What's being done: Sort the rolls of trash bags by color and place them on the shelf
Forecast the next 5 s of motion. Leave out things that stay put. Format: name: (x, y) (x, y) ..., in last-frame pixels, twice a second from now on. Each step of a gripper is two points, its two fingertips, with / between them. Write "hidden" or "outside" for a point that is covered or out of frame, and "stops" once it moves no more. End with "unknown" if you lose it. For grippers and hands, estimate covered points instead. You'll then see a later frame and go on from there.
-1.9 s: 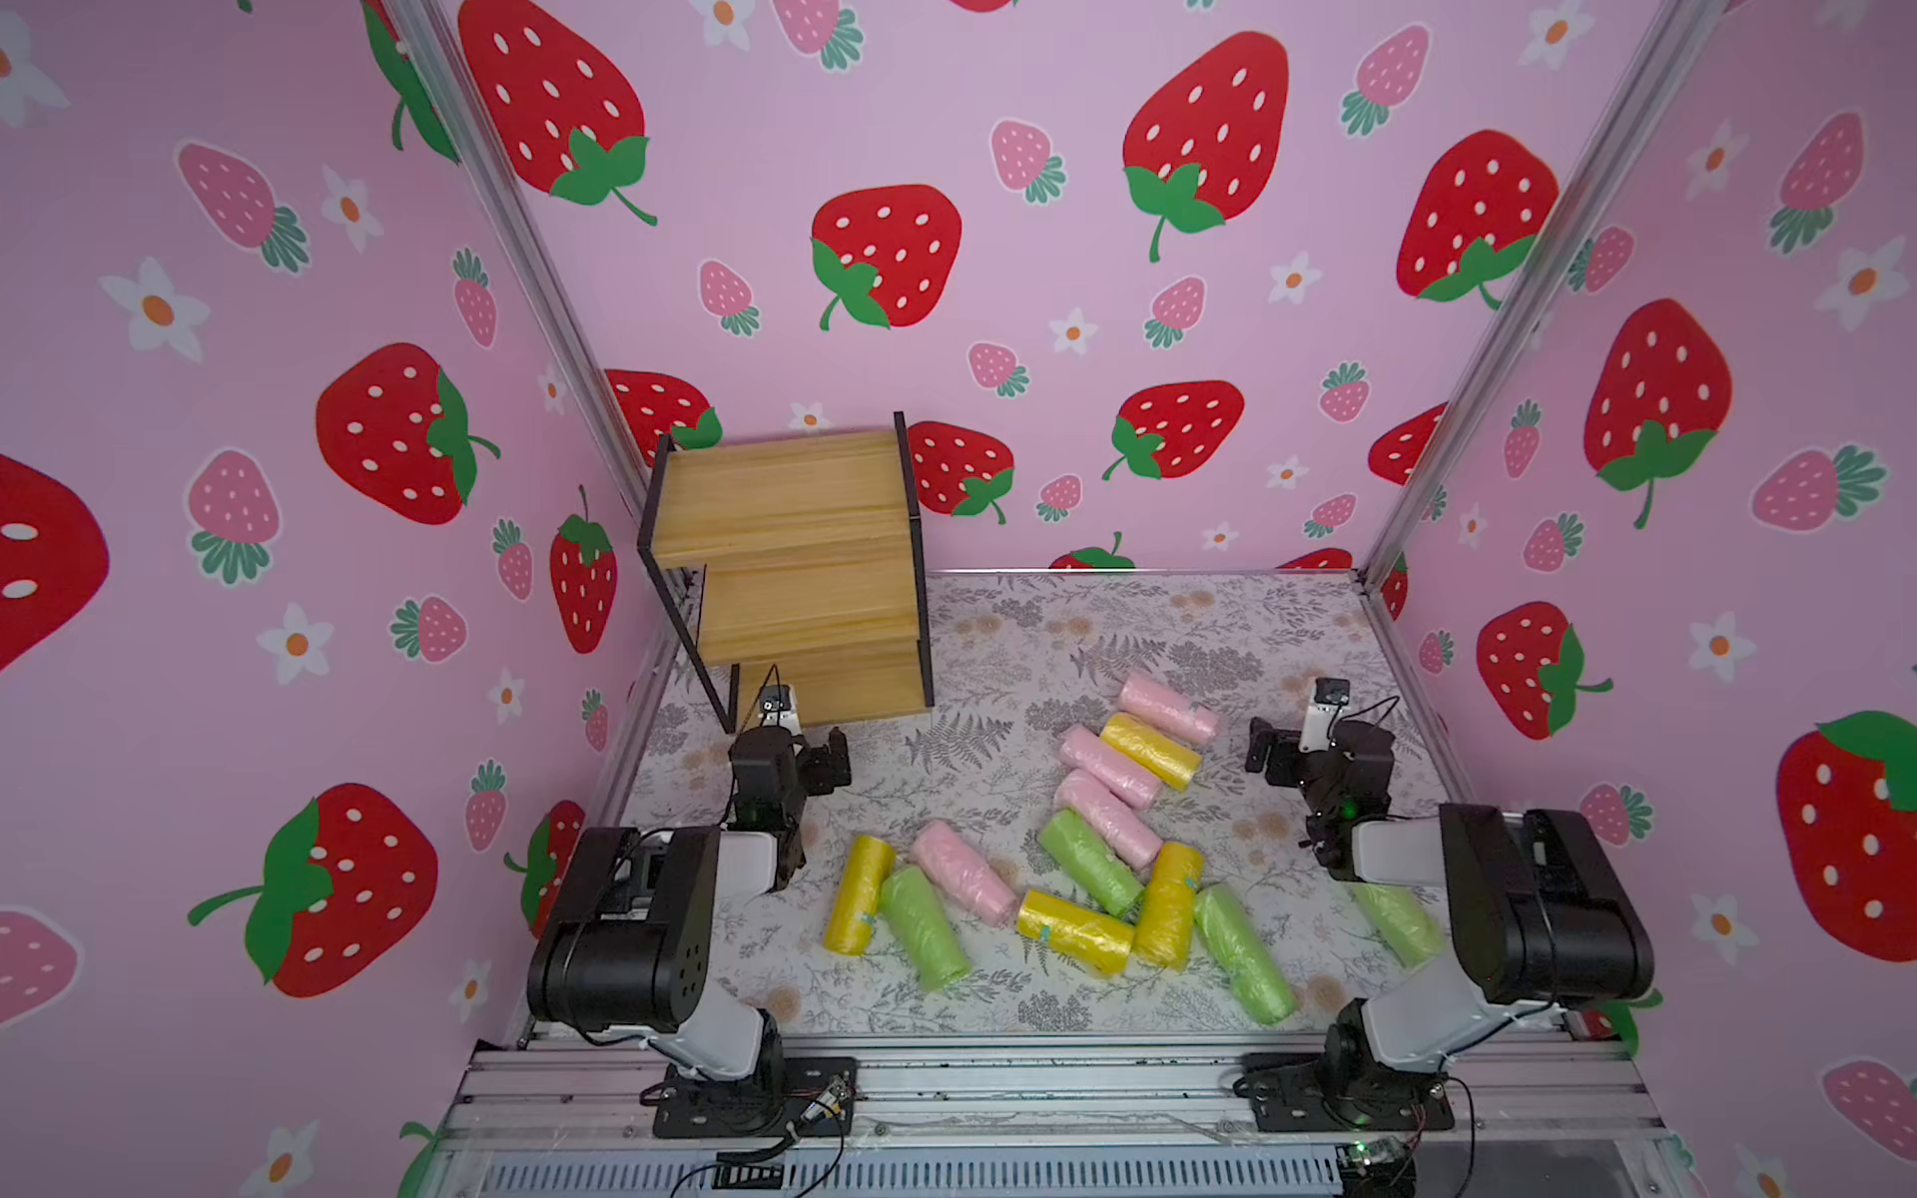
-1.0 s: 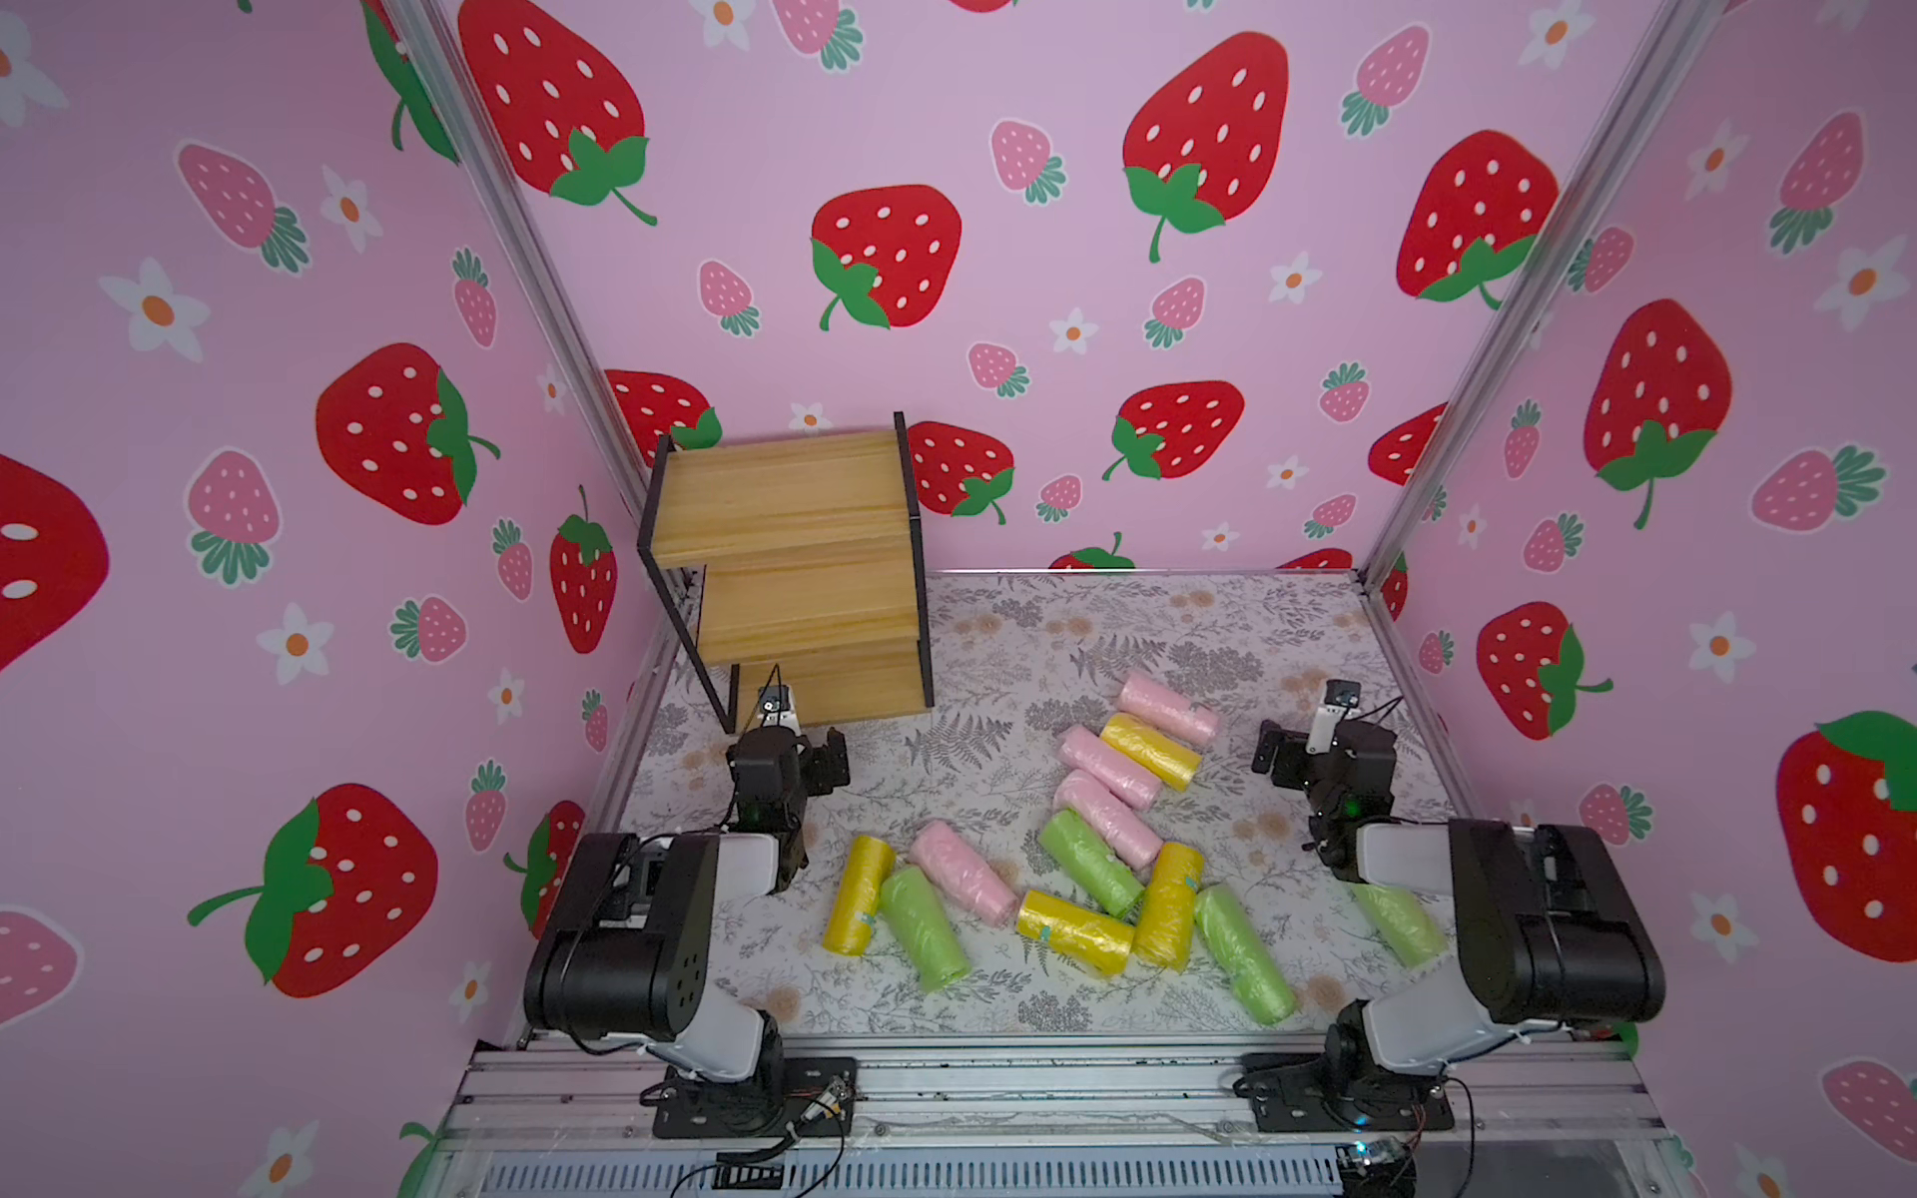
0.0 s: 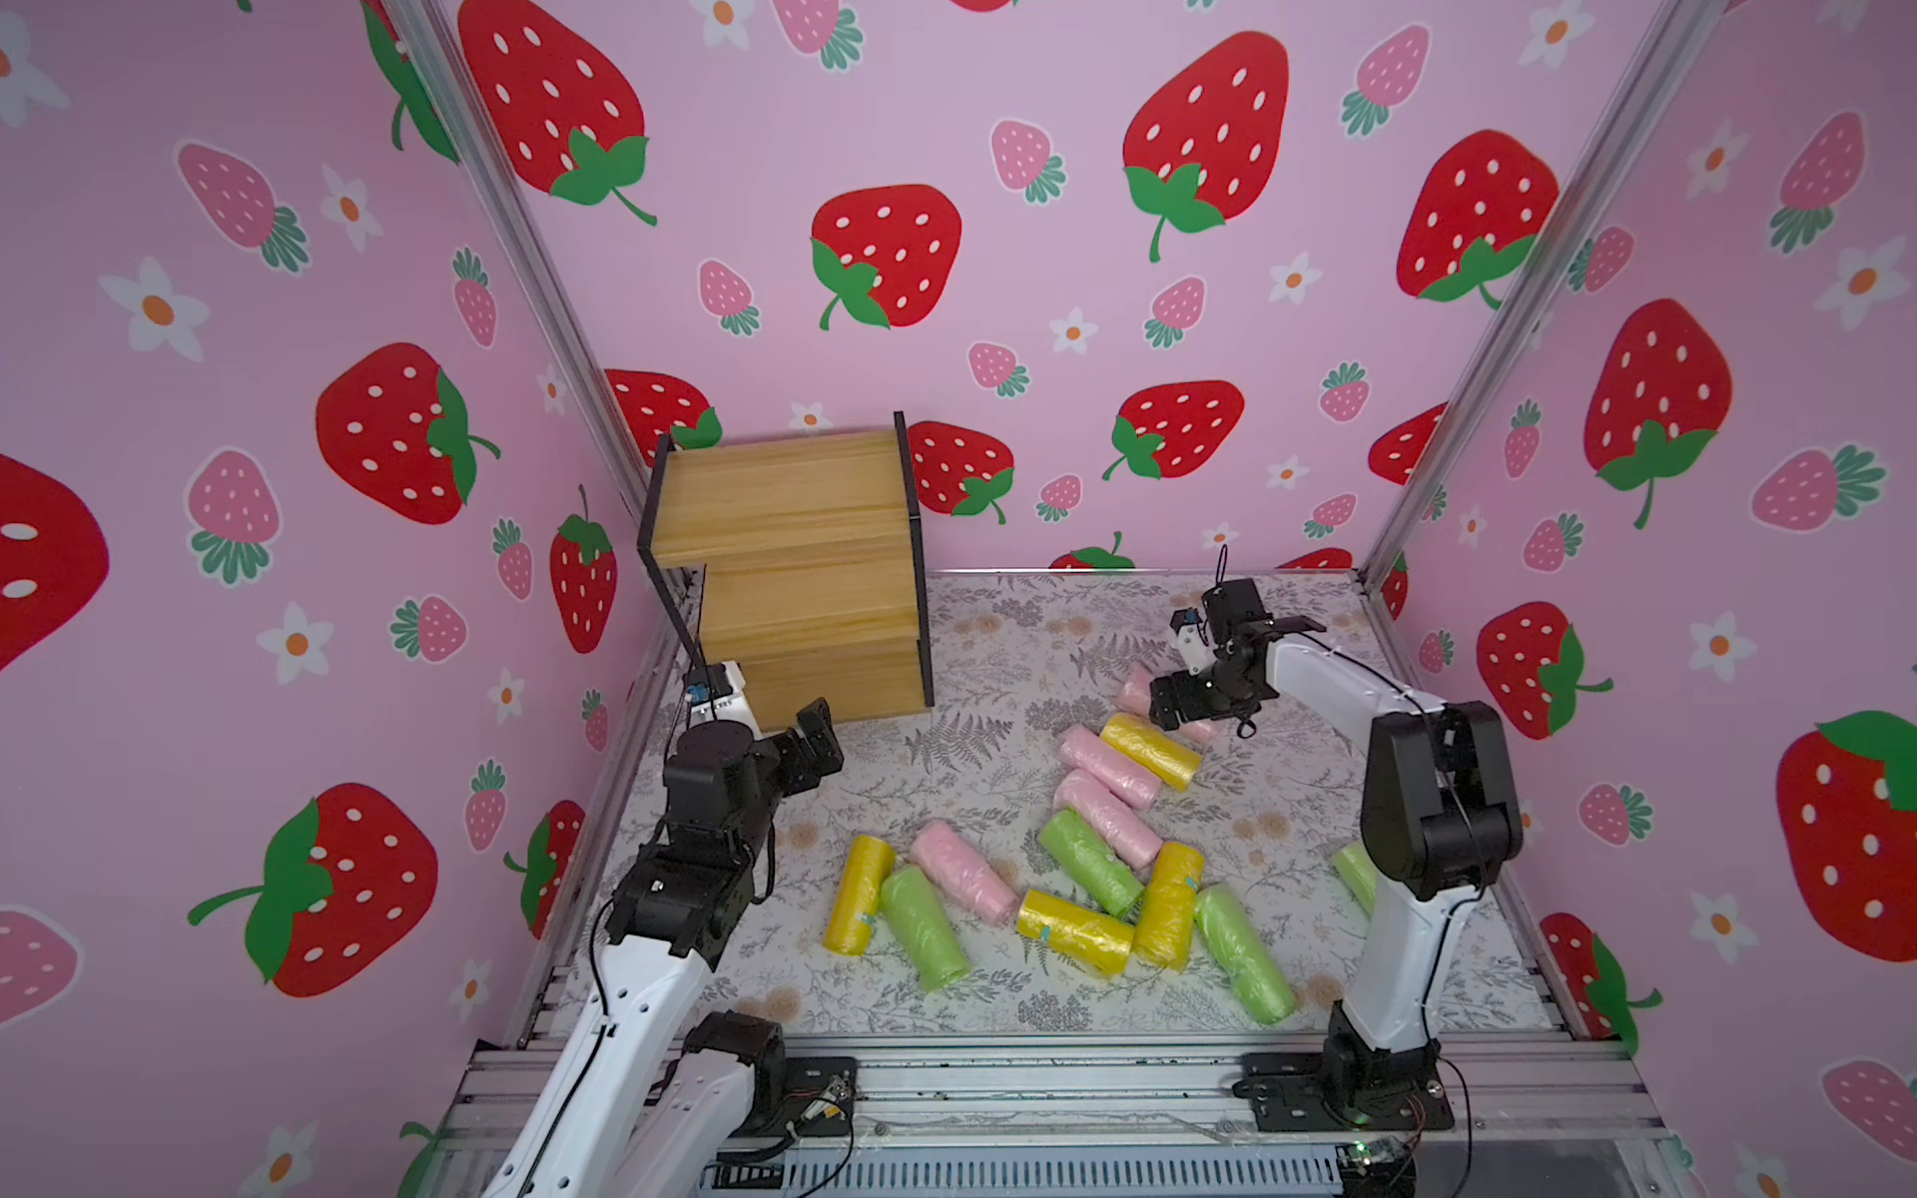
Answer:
robot's left gripper: (748, 729)/(825, 704) (774, 734)/(848, 713) (785, 735)/(860, 717) (793, 735)/(870, 721) (804, 742)/(882, 731) (823, 735)/(899, 725) (833, 715)/(909, 709) (784, 713)/(866, 698) (698, 725)/(778, 692) (684, 711)/(762, 680) (654, 653)/(731, 631)
robot's right gripper: (1151, 718)/(1208, 707) (1163, 734)/(1218, 721) (1165, 736)/(1203, 726) (1165, 737)/(1189, 732) (1174, 723)/(1199, 720) (1181, 739)/(1207, 738) (1197, 754)/(1223, 755) (1161, 691)/(1229, 695) (987, 643)/(1036, 630) (919, 639)/(963, 617) (894, 597)/(935, 571)

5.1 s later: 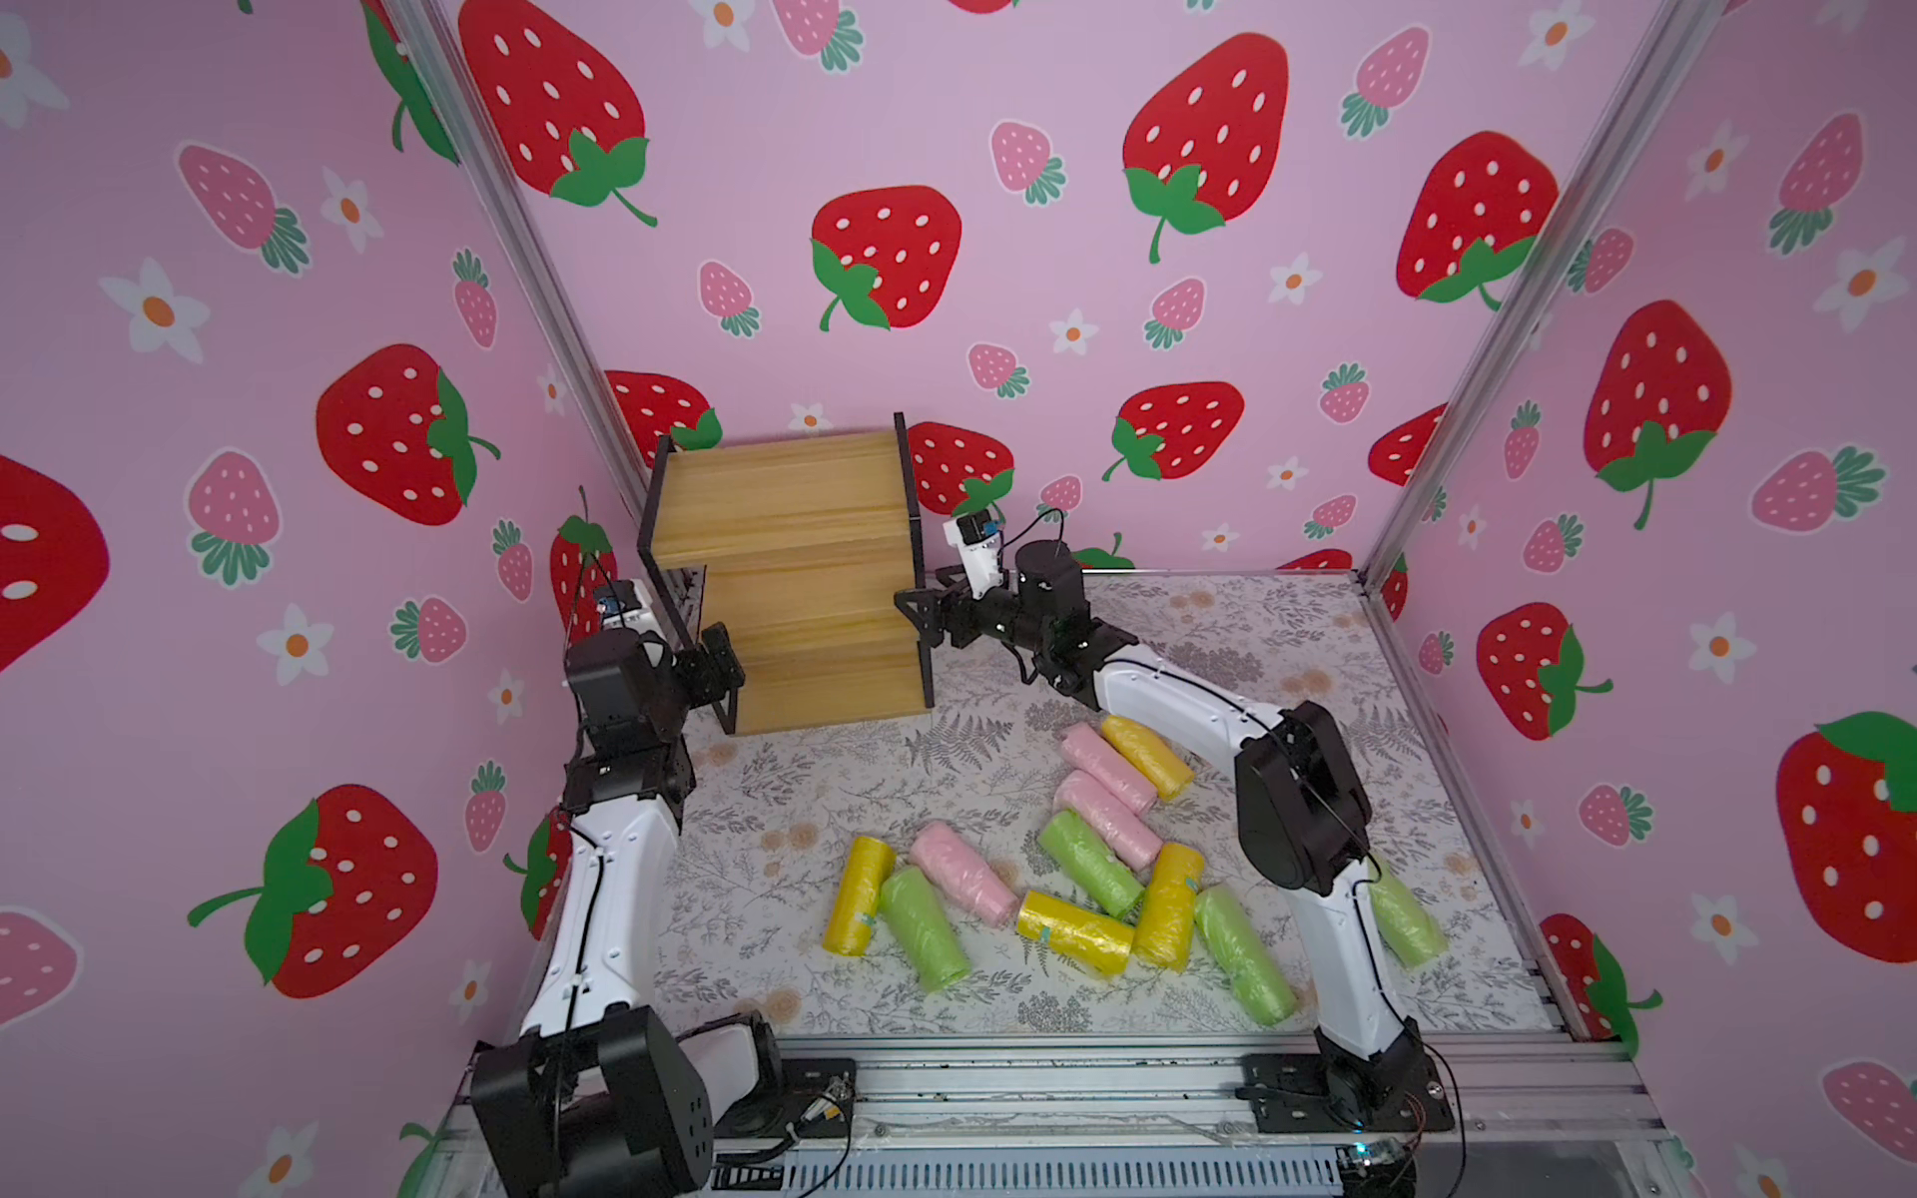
wooden three-tier shelf: (800, 575) (800, 572) (827, 578) (962, 605) (1003, 623) stops
pink trash bag roll: hidden hidden hidden (1198, 719) hidden (1198, 719) (1198, 719) (1198, 718) (1198, 712) (1206, 705) (1243, 681)
pink trash bag roll: (1108, 767) (1108, 767) (1108, 767) (1114, 773) (1147, 800) stops
robot's left gripper: (649, 649)/(724, 627) (673, 607)/(700, 600) (705, 590)/(717, 589) (859, 646)/(870, 647) (880, 700)/(949, 709) (816, 714)/(897, 707) (777, 764)/(853, 747) (802, 784)/(872, 763) (812, 790)/(879, 768) (827, 795)/(892, 775) (854, 774)/(916, 766)
robot's right gripper: (892, 598)/(932, 572) (890, 580)/(907, 570) (920, 591)/(925, 586) (1070, 619)/(1079, 615) (1092, 709)/(1143, 692) (1180, 728)/(1247, 727) (1189, 717)/(1254, 723) (1182, 738)/(1241, 737) (1190, 734)/(1222, 735) (1185, 748)/(1218, 750) (1218, 739)/(1245, 742)

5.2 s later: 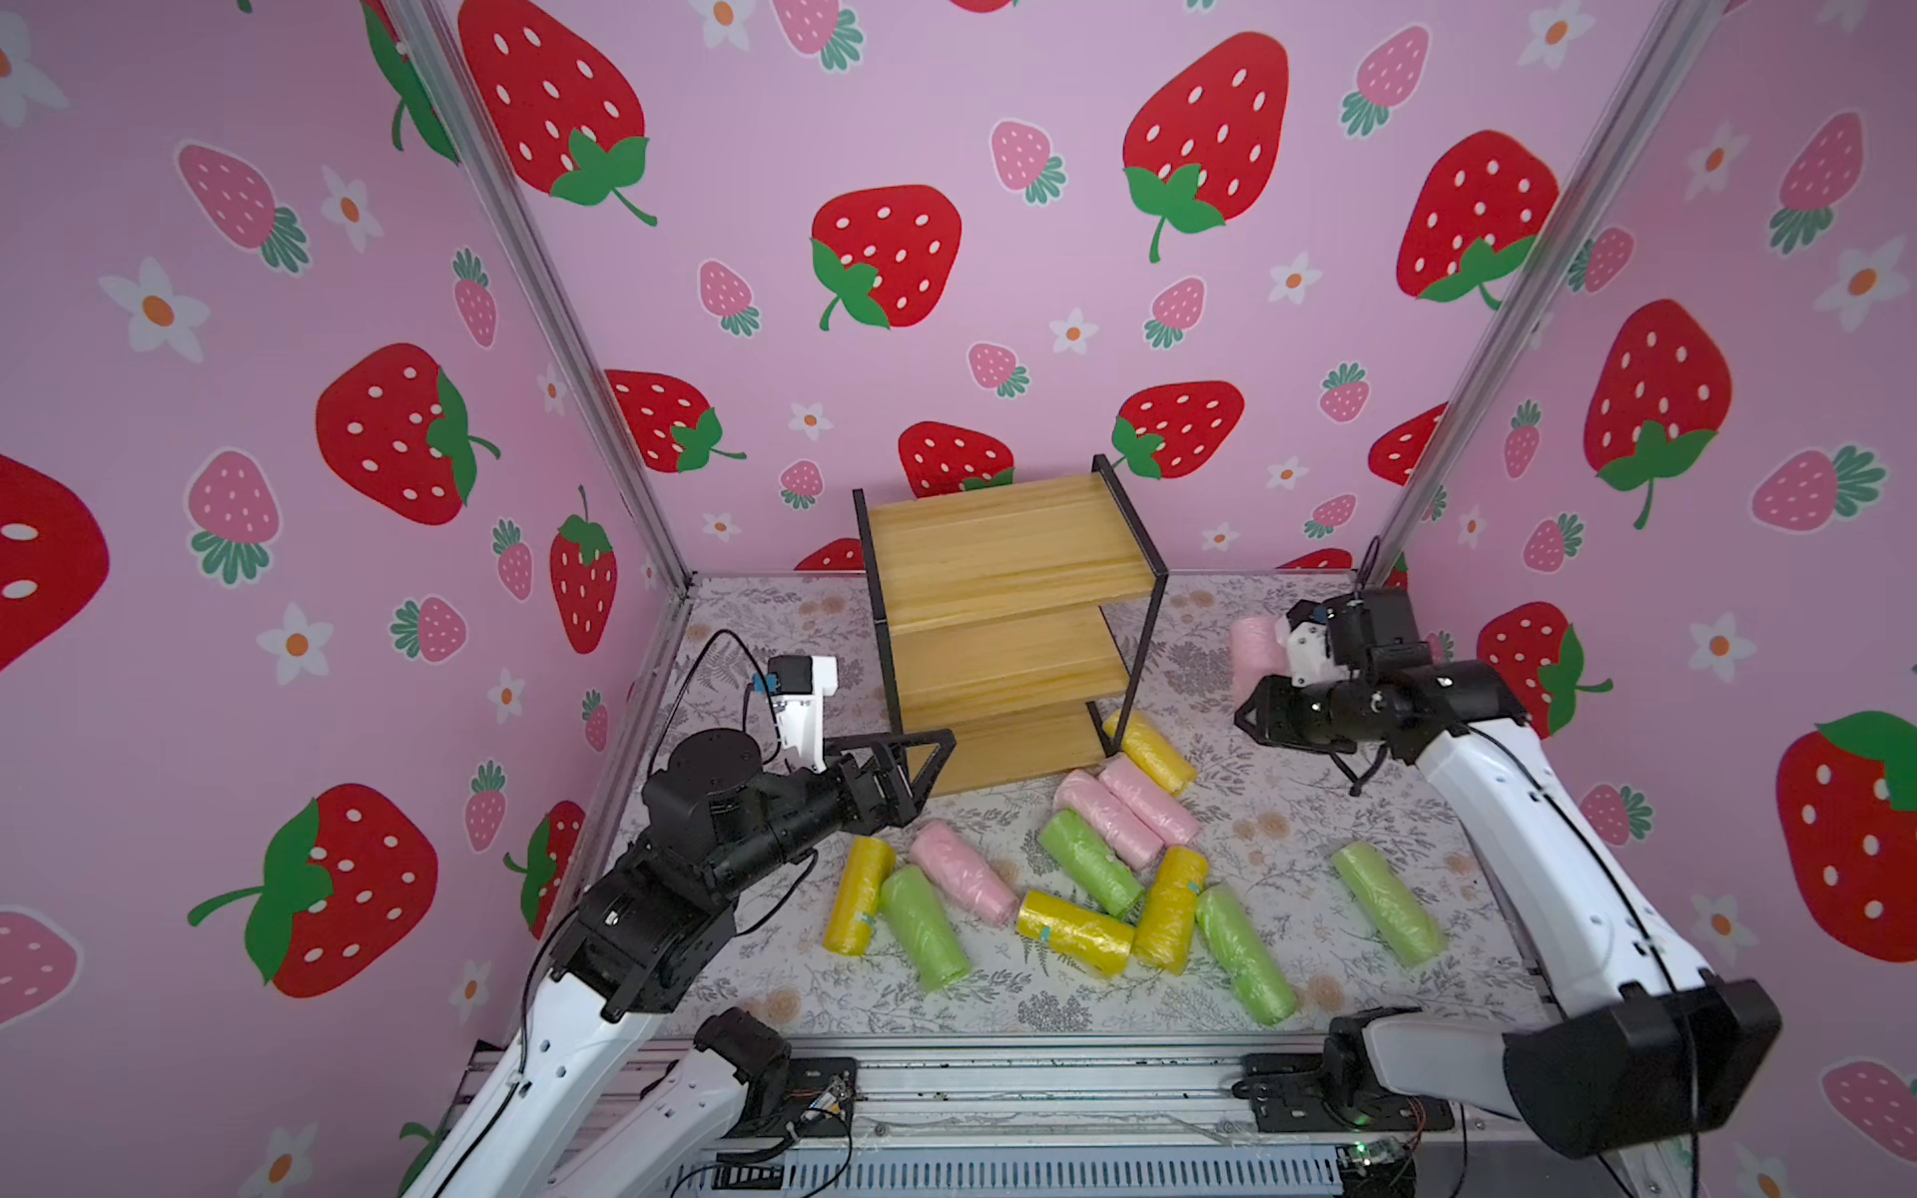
pink trash bag roll: (1258, 671) (1221, 673) (1150, 707) (1128, 722) (1119, 729) (1094, 722) (1077, 711) (1072, 716) (1068, 699) (1098, 546) (1093, 517)
robot's left gripper: (897, 739)/(954, 739) (1055, 707)/(1109, 732) (1096, 692)/(1147, 720) (1114, 683)/(1136, 691) (1115, 697)/(1125, 699) (1067, 693)/(1078, 691) (1060, 686)/(1070, 682) (1046, 691)/(1055, 687) (1027, 693)/(1064, 678) (906, 659)/(970, 649) (923, 686)/(994, 677)
robot's right gripper: (1235, 718)/(1261, 723) (1197, 726)/(1207, 729) (1131, 775)/(1138, 774) (1116, 787)/(1123, 783) (1115, 782)/(1143, 773) (1119, 781)/(1151, 777) (1070, 773)/(1099, 771) (1079, 764)/(1104, 759) (1084, 760)/(1102, 756) (1110, 576)/(1136, 575) (1096, 557)/(1123, 556)

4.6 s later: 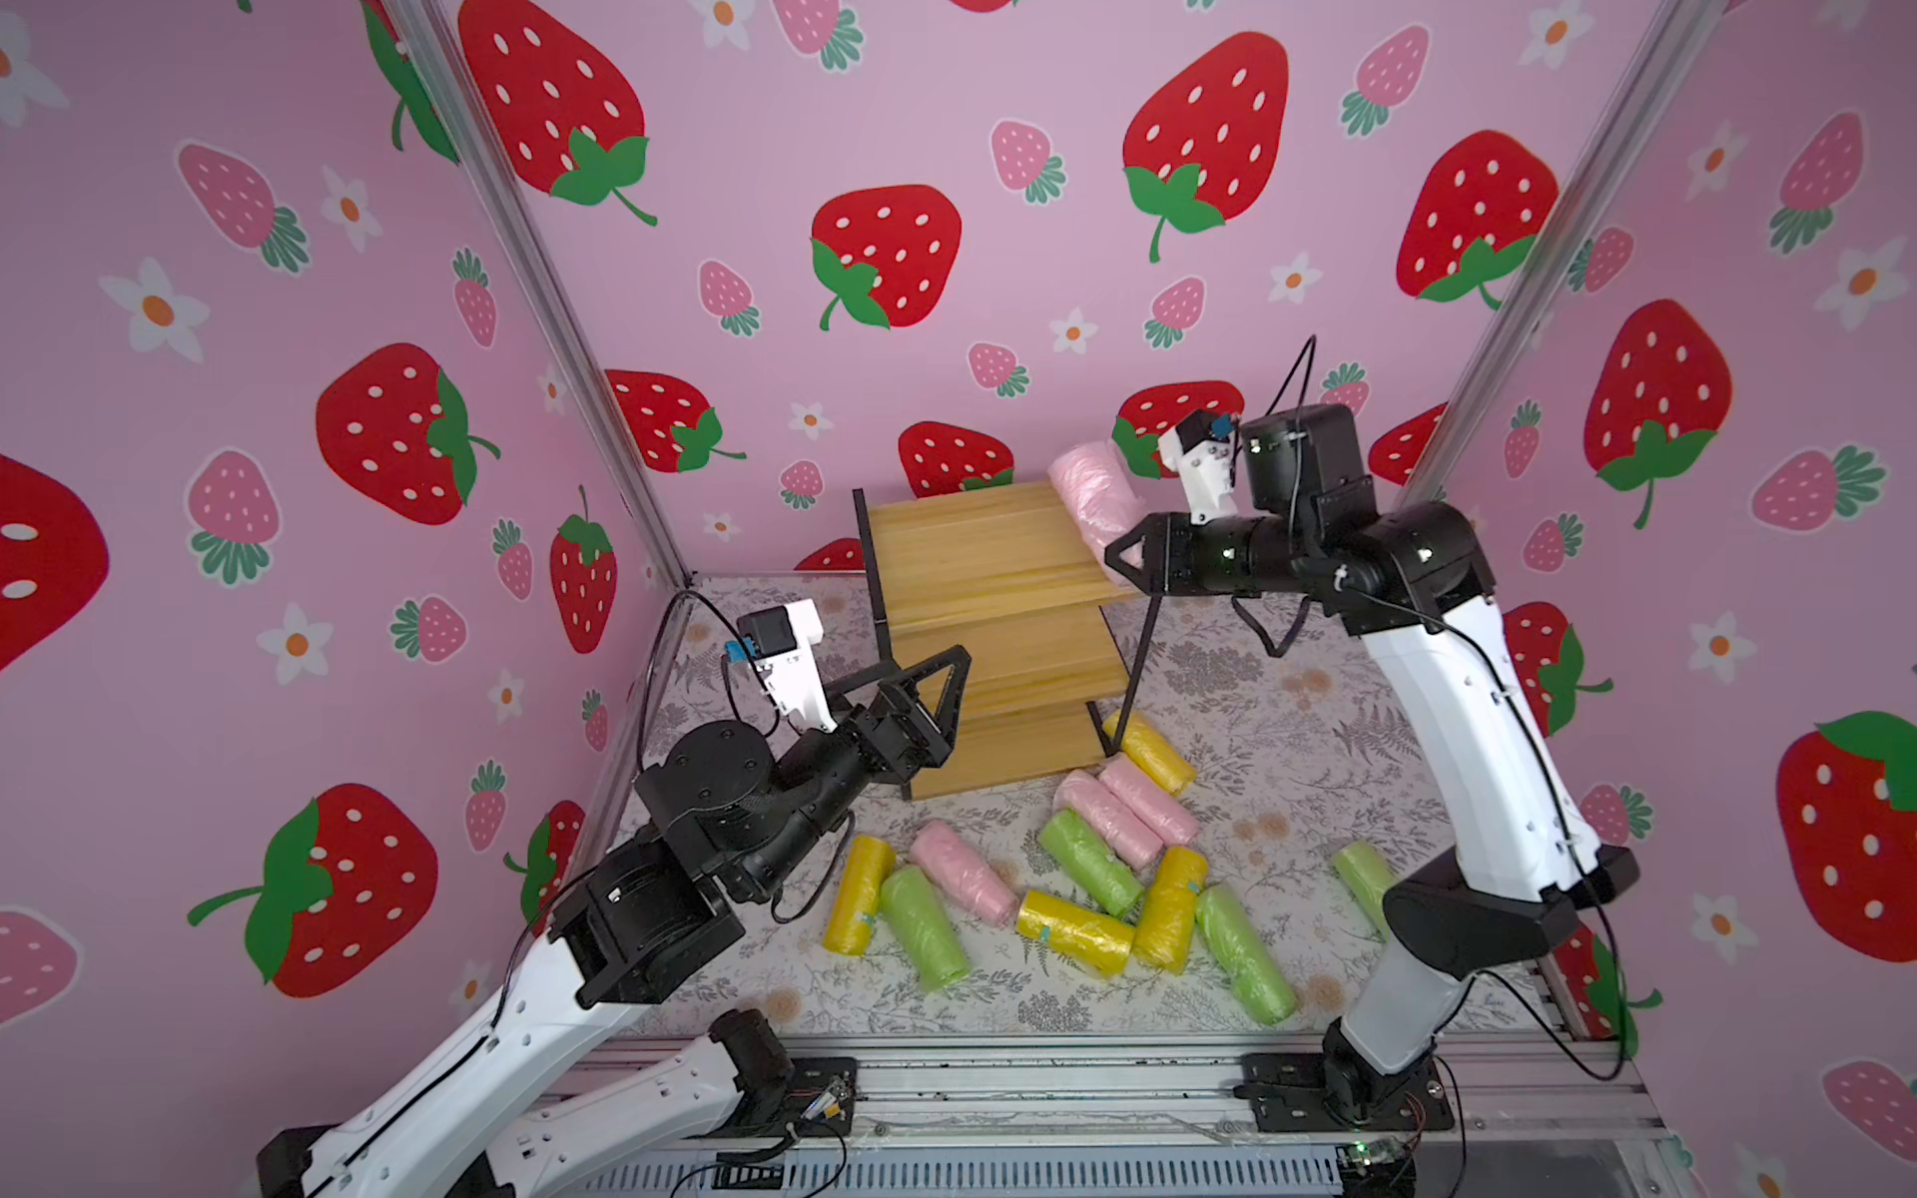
pink trash bag roll: (1147, 800) (1147, 800) (1147, 800) (1147, 800) (1147, 800) (1147, 800) (1146, 798) (1145, 795) (1162, 772) (1171, 740) (1138, 741)
robot's left gripper: (903, 665)/(969, 656) (926, 687)/(997, 678) (925, 700)/(998, 691) (921, 723)/(993, 716) (917, 744)/(987, 736) (926, 751)/(995, 743) (935, 752)/(1006, 744) (940, 755)/(1014, 748) (941, 755)/(1015, 749) (998, 743)/(1064, 755) (1072, 733)/(1129, 756)
robot's right gripper: (1106, 555)/(1133, 556) (1098, 556)/(1126, 555) (1087, 546)/(1153, 537) (1206, 684)/(1275, 671) (1160, 815)/(1214, 813) (1147, 819)/(1195, 818) (1143, 821)/(1192, 819) (1139, 828)/(1189, 826) (1160, 828)/(1183, 826) (1164, 786)/(1185, 786) (1127, 795)/(1137, 791)

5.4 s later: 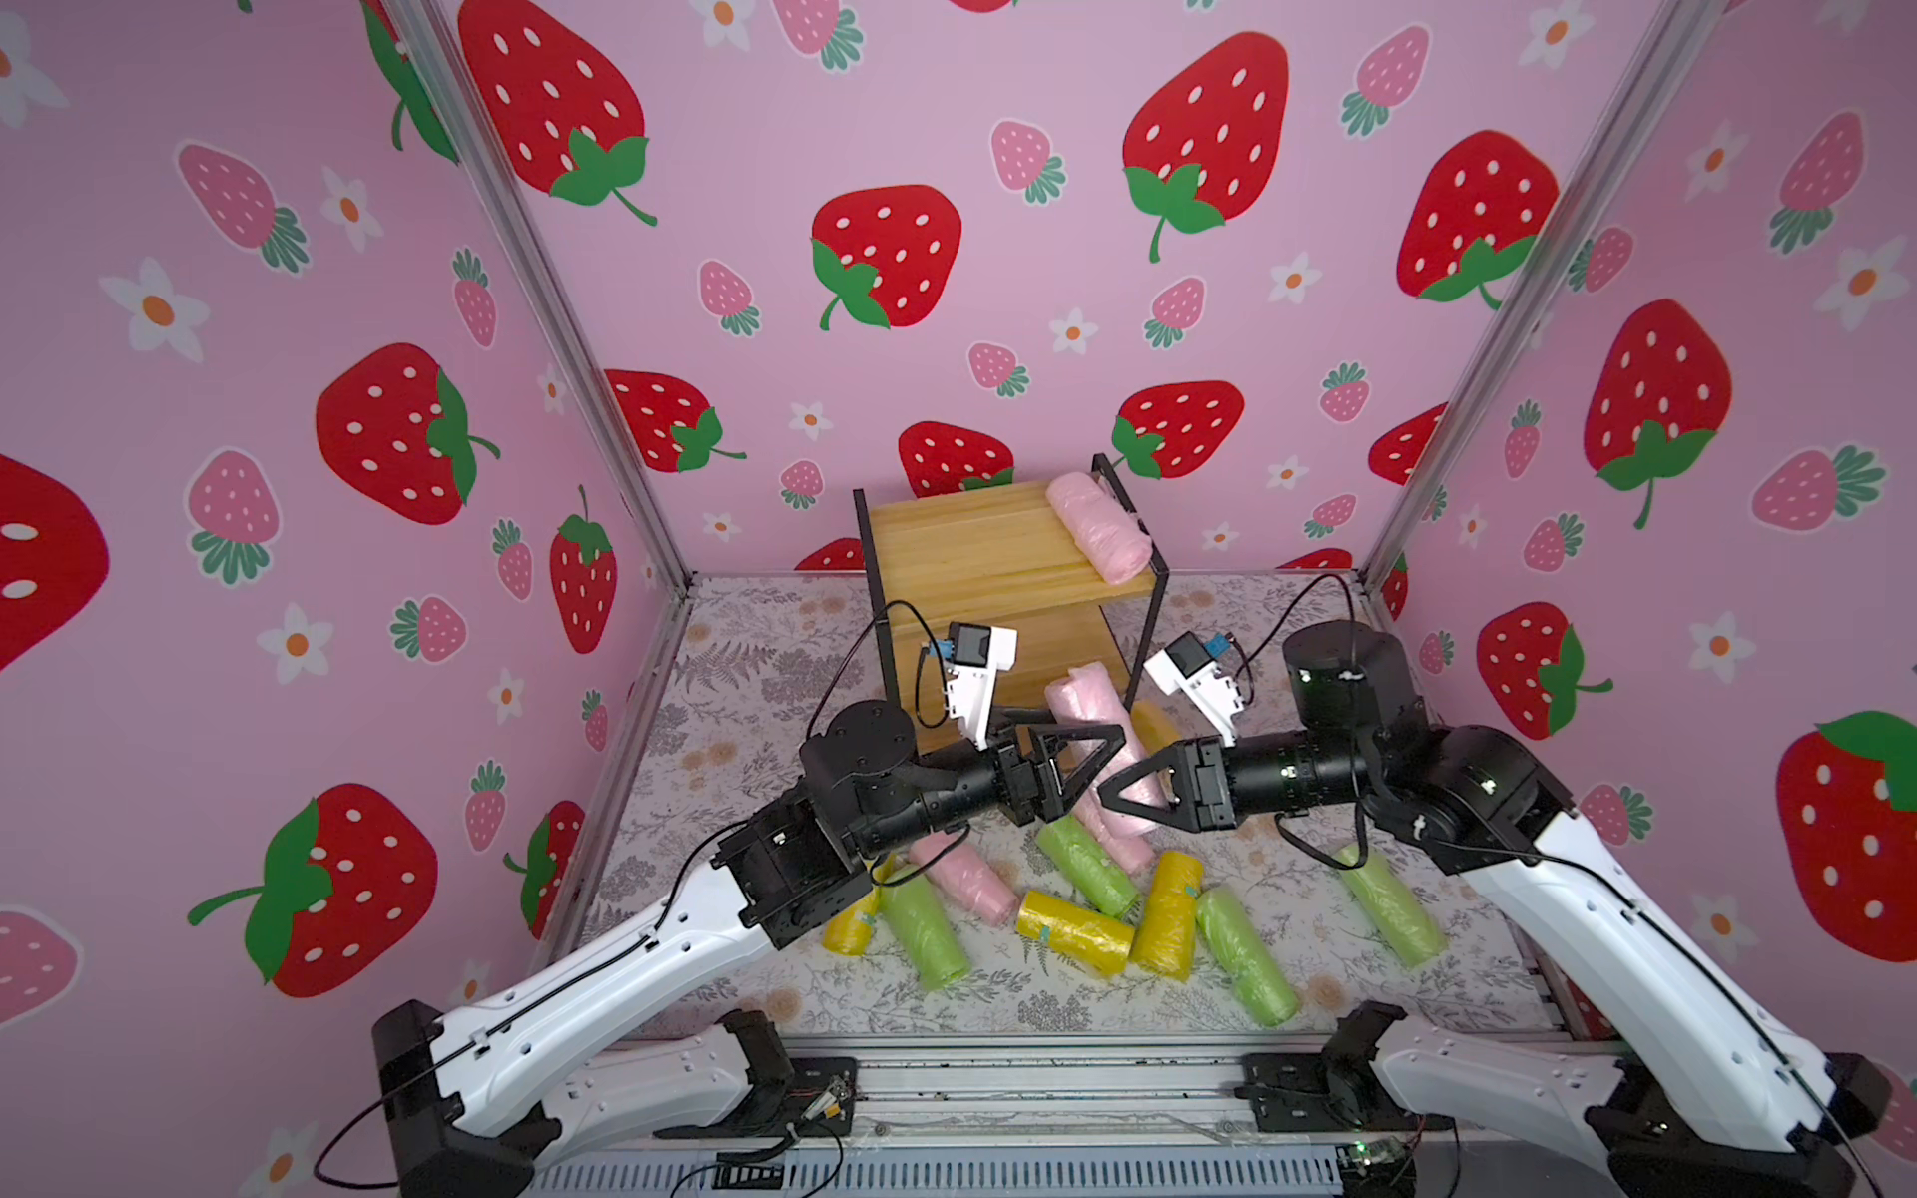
pink trash bag roll: (1108, 749) (1111, 737) (1096, 740) (1078, 722) (1063, 645) (1043, 536) stops
robot's left gripper: (1086, 721)/(1124, 738) (1112, 722)/(1118, 724) (1090, 724)/(1100, 725) (1070, 708)/(1080, 706) (1004, 710)/(1052, 701) (923, 710)/(980, 704) (938, 725)/(1002, 719) (935, 729)/(1000, 724) (938, 735)/(1004, 729) (953, 748)/(1020, 742) (954, 749)/(1021, 742)
robot's right gripper: (1104, 798)/(1114, 795) (1102, 794)/(1116, 787) (1118, 794)/(1144, 782) (1103, 783)/(1121, 778) (1094, 736)/(1104, 734) (1064, 580)/(1080, 579) (1057, 570)/(1093, 570) (1086, 567)/(1138, 563) (1148, 769)/(1201, 752) (1124, 836)/(1171, 830) (1109, 845)/(1153, 840)

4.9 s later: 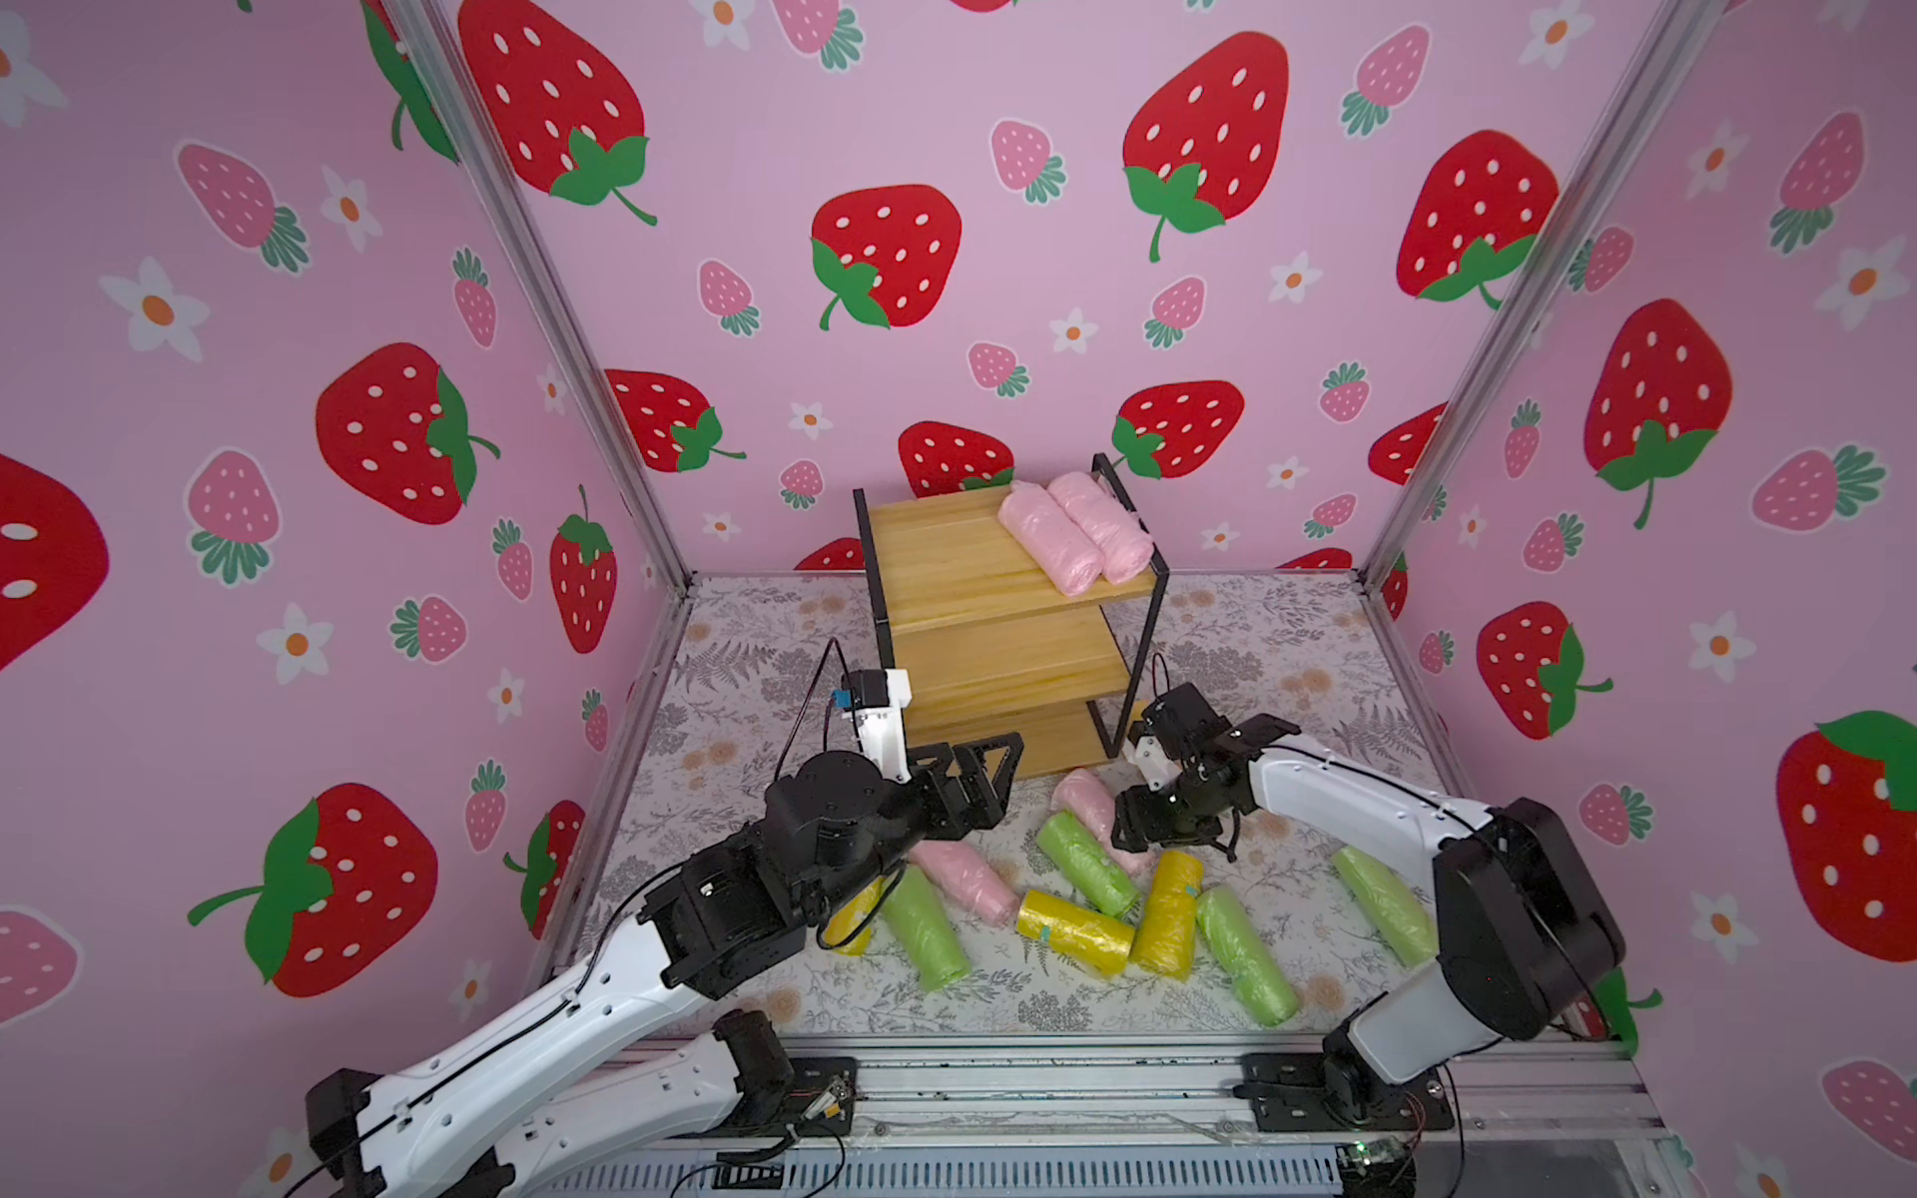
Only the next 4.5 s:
pink trash bag roll: (1102, 821) (1093, 815) (1122, 791) (1132, 758) (1115, 745) (1081, 755) (1077, 758) (1053, 757) (1032, 745) (1006, 638)
robot's left gripper: (953, 749)/(1021, 742) (956, 749)/(1024, 743) (952, 749)/(1021, 743) (994, 752)/(1059, 757) (1048, 742)/(1101, 750) (1075, 737)/(1107, 740) (1084, 740)/(1095, 741) (1054, 733)/(1066, 730) (1022, 741)/(1055, 731) (921, 730)/(967, 718)
robot's right gripper: (1113, 843)/(1157, 839) (1096, 860)/(1142, 852) (1122, 846)/(1148, 841) (1142, 808)/(1164, 805) (1109, 812)/(1124, 809) (1086, 817)/(1099, 812) (1082, 816)/(1108, 805) (1079, 815)/(1103, 805) (1067, 814)/(1073, 812) (1039, 698)/(1053, 692)

